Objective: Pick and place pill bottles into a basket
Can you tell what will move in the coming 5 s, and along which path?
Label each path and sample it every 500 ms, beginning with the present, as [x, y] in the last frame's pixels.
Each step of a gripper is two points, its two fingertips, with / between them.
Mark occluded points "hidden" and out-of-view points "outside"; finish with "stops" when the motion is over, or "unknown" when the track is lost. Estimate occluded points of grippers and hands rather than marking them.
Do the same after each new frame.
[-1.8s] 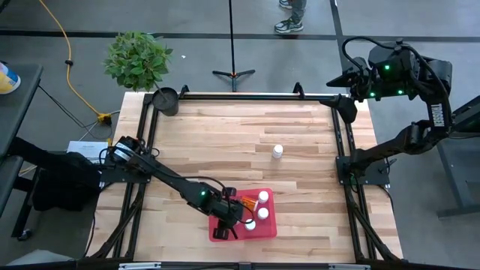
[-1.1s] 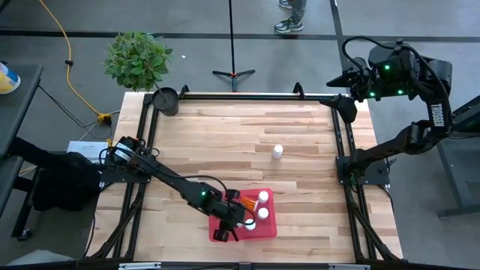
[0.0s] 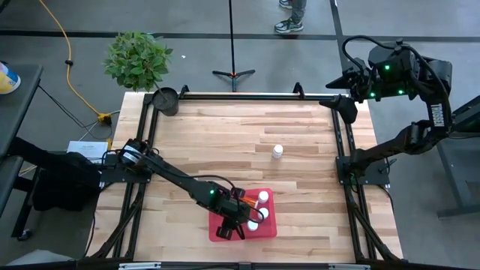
robot's left gripper: [242, 213]/[238, 226] [242, 214]/[238, 227] [247, 204]/[243, 218] [250, 175]/[248, 189] [254, 149]/[255, 163] [276, 143]/[278, 156] [275, 141]/[277, 153] [275, 140]/[279, 155] stops

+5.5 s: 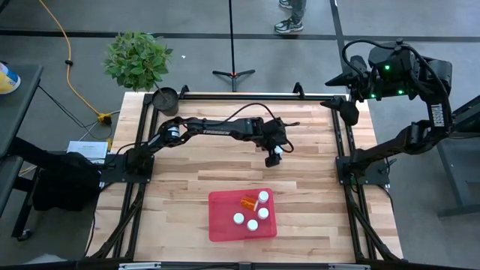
white pill bottle: [277, 151] [277, 151] [277, 151] [277, 151] [277, 150] [277, 149] [279, 133] [271, 125] [258, 123] [243, 124] [227, 125]
robot's left gripper: [278, 143]/[281, 159] [279, 143]/[282, 159] [279, 145]/[282, 160] [280, 144]/[283, 159] [279, 147]/[281, 155] [281, 146]/[282, 154] [281, 129]/[283, 138] [274, 118]/[276, 127] [266, 110]/[267, 120] [250, 103]/[251, 113] [231, 120]/[231, 130]

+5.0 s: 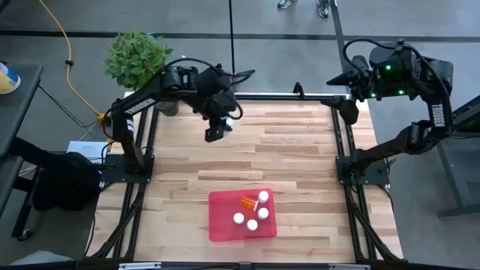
white pill bottle: [227, 125] [220, 141] [214, 156] [218, 171] [219, 191] [223, 200] [225, 204] [228, 204] [228, 205] [228, 208] [227, 211]
robot's left gripper: [231, 120]/[231, 130] [224, 141]/[223, 152] [219, 149]/[218, 161] [223, 163]/[222, 175] [225, 182]/[224, 192] [227, 193]/[228, 202] [230, 196]/[232, 205] [231, 196]/[233, 205] [233, 198]/[235, 208] [233, 202]/[235, 213] [237, 207]/[237, 218]

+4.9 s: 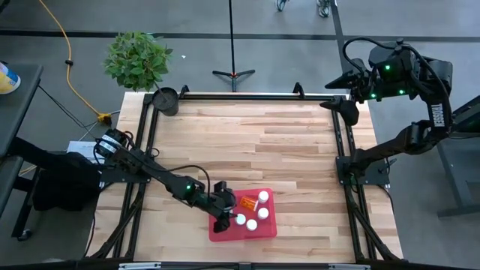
robot's left gripper: [237, 206]/[237, 218] [240, 191]/[241, 202] [226, 156]/[228, 167] [204, 135]/[207, 146] [174, 115]/[176, 126] [165, 119]/[165, 131] [151, 128]/[147, 139] [155, 134]/[151, 145] [163, 140]/[159, 151] [176, 149]/[172, 160] [181, 152]/[176, 162]
robot's right gripper: [320, 105]/[324, 88] [320, 106]/[324, 89] [326, 105]/[330, 88] [347, 98]/[351, 80] [364, 94]/[367, 76] [353, 102]/[354, 87] [365, 108]/[364, 92] [351, 113]/[350, 100] [340, 123]/[336, 109] [335, 125]/[331, 110] [332, 128]/[327, 114]

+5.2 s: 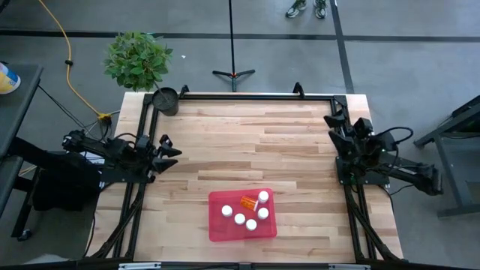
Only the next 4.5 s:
robot's left gripper: [182, 153]/[177, 163] [185, 153]/[181, 161] [187, 146]/[186, 154] [184, 138]/[186, 145] [185, 136]/[188, 142] [195, 135]/[197, 142] [198, 139]/[198, 149] [199, 142]/[199, 151] [198, 147]/[199, 156] [190, 144]/[190, 154]
robot's right gripper: [329, 130]/[324, 116] [317, 133]/[313, 121] [314, 145]/[310, 130] [317, 161]/[310, 145] [318, 157]/[311, 141] [326, 176]/[315, 159] [318, 176]/[308, 160] [311, 178]/[302, 163] stops

